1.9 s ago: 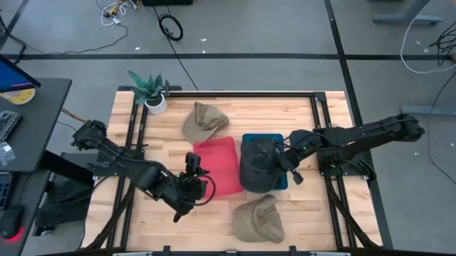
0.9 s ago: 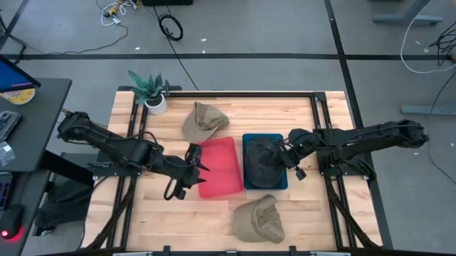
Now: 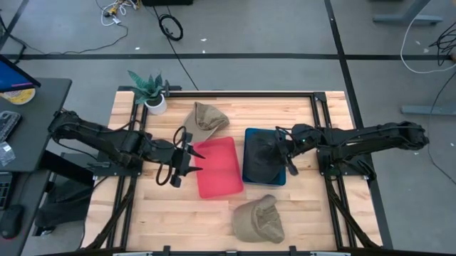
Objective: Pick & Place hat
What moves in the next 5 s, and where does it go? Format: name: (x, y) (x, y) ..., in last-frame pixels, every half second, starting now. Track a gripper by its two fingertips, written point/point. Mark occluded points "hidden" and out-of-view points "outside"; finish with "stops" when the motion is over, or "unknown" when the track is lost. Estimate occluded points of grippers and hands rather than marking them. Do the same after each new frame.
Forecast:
robot's left gripper: (205, 158)/(203, 167) (205, 158)/(203, 167) (205, 156)/(203, 166) (205, 156)/(203, 166) (205, 156)/(203, 166) (205, 156)/(203, 166) (206, 156)/(203, 166) (203, 154)/(201, 163) (197, 153)/(195, 163) (186, 135)/(186, 145) (175, 129)/(177, 138)
robot's right gripper: (267, 164)/(265, 158) (271, 161)/(268, 155) (278, 157)/(278, 149) (276, 157)/(278, 150) (275, 156)/(277, 149) (254, 149)/(256, 142) stops

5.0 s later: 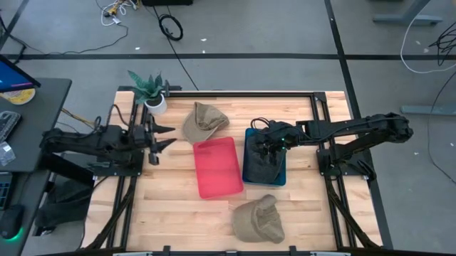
robot's left gripper: (175, 129)/(177, 138) (161, 127)/(161, 137) (166, 131)/(167, 139) (172, 136)/(172, 145) (176, 142)/(176, 151) (179, 147)/(178, 156) stops
robot's right gripper: (255, 151)/(256, 144) (255, 151)/(256, 143) (255, 150)/(256, 142) (255, 148)/(256, 141) (255, 147)/(256, 140) (254, 148)/(256, 141) (254, 148)/(256, 141) (253, 174)/(250, 167) (260, 189)/(256, 181) (264, 200)/(261, 191) (267, 211)/(266, 202)

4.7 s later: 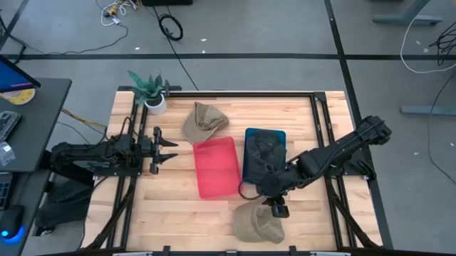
khaki cap: (259, 220) (259, 220) (259, 220) (259, 220) (259, 220) (259, 220) (259, 220) (252, 223) (250, 223) stops
robot's right gripper: (264, 204)/(262, 195) (267, 218)/(267, 209) (254, 246)/(255, 237) outside/(237, 249) (239, 232)/(246, 227) (252, 227)/(259, 224) (252, 226)/(259, 223) (245, 234)/(251, 230) (244, 232)/(250, 228) (244, 232)/(250, 228) (245, 233)/(246, 232)

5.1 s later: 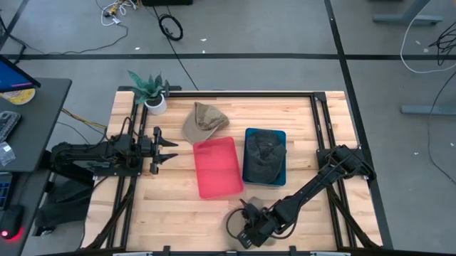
khaki cap: (247, 224) (232, 223) (220, 204) (212, 174) (218, 163) (219, 162) (215, 170) (217, 172) stops
robot's right gripper: (244, 233)/(245, 232) (233, 231)/(233, 230) (216, 220)/(216, 220) (219, 183)/(219, 183) (227, 170)/(227, 170) (225, 165)/(225, 165) (225, 173)/(225, 173) (226, 175)/(226, 174) (226, 174)/(223, 169) (223, 167)/(219, 157) (210, 145)/(211, 135)

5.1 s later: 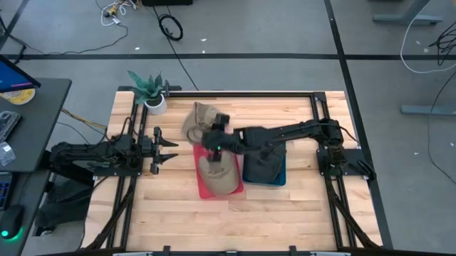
khaki cap: (204, 122) (204, 122) (203, 122) (203, 122) (202, 122) (202, 122) (203, 121) (203, 118) (202, 124) (207, 136) (214, 148)
robot's right gripper: (206, 137)/(208, 128) (221, 123)/(223, 116) (227, 122)/(228, 115) (222, 123)/(223, 116) (222, 127)/(223, 120) (221, 126)/(222, 120) (222, 121)/(222, 120) (214, 106)/(215, 106) (209, 113)/(210, 113) (214, 128)/(215, 128) (222, 147)/(222, 147)

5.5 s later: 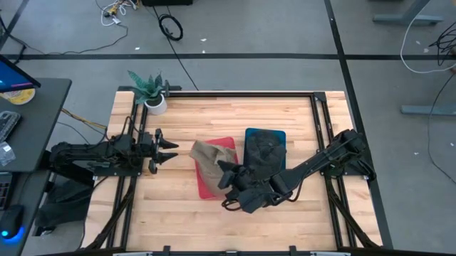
khaki cap: (213, 163) (211, 152) (208, 142) (216, 126) (212, 119) (211, 126) (235, 125) (227, 120) (219, 115) (213, 114) (210, 119)
robot's left gripper: (179, 146)/(178, 154) (178, 140)/(179, 147) (171, 124)/(174, 129) (172, 125)/(174, 130) (172, 125)/(174, 130) (172, 126)/(174, 130) (173, 128)/(173, 133) (182, 136)/(181, 145) (200, 138)/(202, 147) (209, 133)/(212, 140) (206, 127)/(210, 133)
robot's right gripper: (220, 160)/(219, 160) (214, 160)/(214, 160) (219, 143)/(219, 143) (230, 109)/(230, 109) (207, 119)/(207, 119) (228, 108)/(228, 108) (242, 102)/(242, 102) (229, 97)/(229, 96) (227, 94)/(227, 94) (224, 99)/(225, 99) (222, 107)/(222, 107)

